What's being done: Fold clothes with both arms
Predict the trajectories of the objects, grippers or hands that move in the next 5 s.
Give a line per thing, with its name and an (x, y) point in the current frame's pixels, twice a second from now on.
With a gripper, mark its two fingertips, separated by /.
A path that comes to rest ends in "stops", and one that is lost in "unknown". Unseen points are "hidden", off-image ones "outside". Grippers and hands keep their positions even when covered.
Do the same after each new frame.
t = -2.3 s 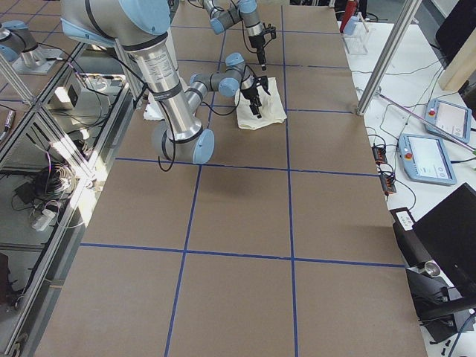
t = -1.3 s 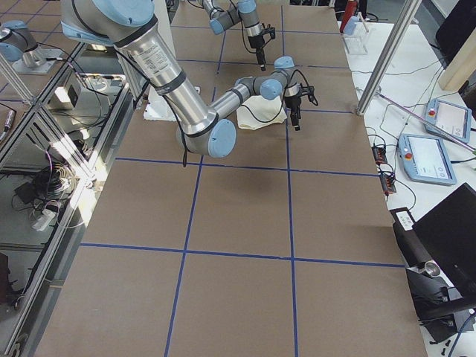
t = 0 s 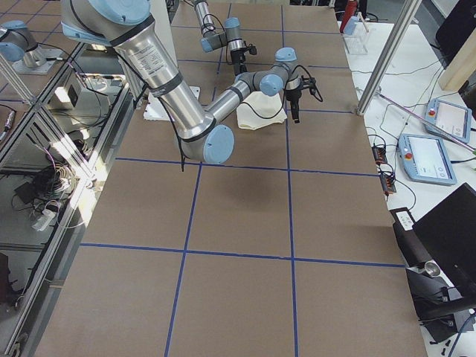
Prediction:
robot's left gripper: (245, 85)/(241, 85) (246, 85)/(241, 85) (244, 85)/(240, 85) (234, 88)/(230, 86) (225, 88)/(221, 86) (228, 79)/(224, 76) (233, 84)/(234, 80) (231, 89)/(233, 86) (229, 93)/(231, 91) (229, 91)/(231, 87) (242, 86)/(243, 84)

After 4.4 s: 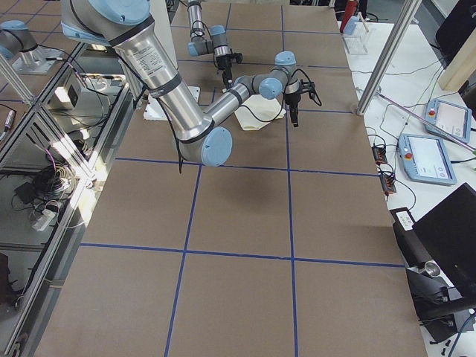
robot's left gripper: (229, 92)/(230, 89) (237, 88)/(239, 85) (252, 76)/(252, 79) (257, 73)/(256, 79) (262, 76)/(260, 83) (259, 80)/(257, 87) (260, 80)/(257, 88) (270, 74)/(269, 83) (281, 63)/(279, 71) (283, 57)/(280, 65) (283, 57)/(280, 65)
robot's right gripper: (296, 114)/(296, 126) (296, 115)/(296, 128) (295, 116)/(296, 129) (295, 116)/(296, 129) (295, 116)/(295, 129) (295, 116)/(295, 129) (295, 115)/(296, 128) (295, 115)/(296, 128) (292, 105)/(292, 119) (281, 93)/(280, 106) (279, 102)/(278, 111)

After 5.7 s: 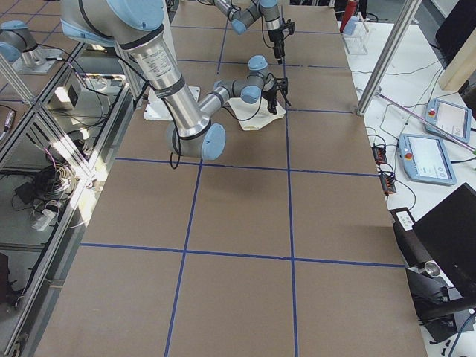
cream folded shirt: (254, 103) (255, 104) (255, 105) (258, 109) (260, 112) stops
robot's left gripper: (283, 57)/(280, 65) (282, 58)/(280, 65) (282, 57)/(280, 65) (282, 58)/(280, 65) (282, 58)/(280, 65) (277, 66)/(277, 72) (280, 82)/(282, 86) (277, 89)/(278, 92) stops
robot's right gripper: (276, 106)/(275, 114) (274, 116)/(274, 117) (276, 117)/(276, 117) (273, 127)/(273, 127) (274, 122)/(273, 127) (285, 108)/(285, 122) (287, 108)/(288, 123) stops

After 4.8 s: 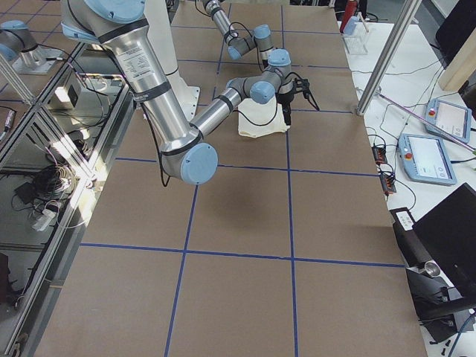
robot's left gripper: (277, 91)/(277, 91) (280, 87)/(280, 88) (283, 62)/(282, 69) (284, 28)/(279, 36) outside/(281, 6) outside outside outside stops
robot's right gripper: (287, 110)/(288, 125) (286, 112)/(287, 126) (285, 119)/(287, 133) (294, 146)/(301, 161) (286, 186)/(293, 208) (252, 214)/(253, 239) (230, 221)/(227, 247) (229, 222)/(226, 248) (229, 221)/(227, 247) stops

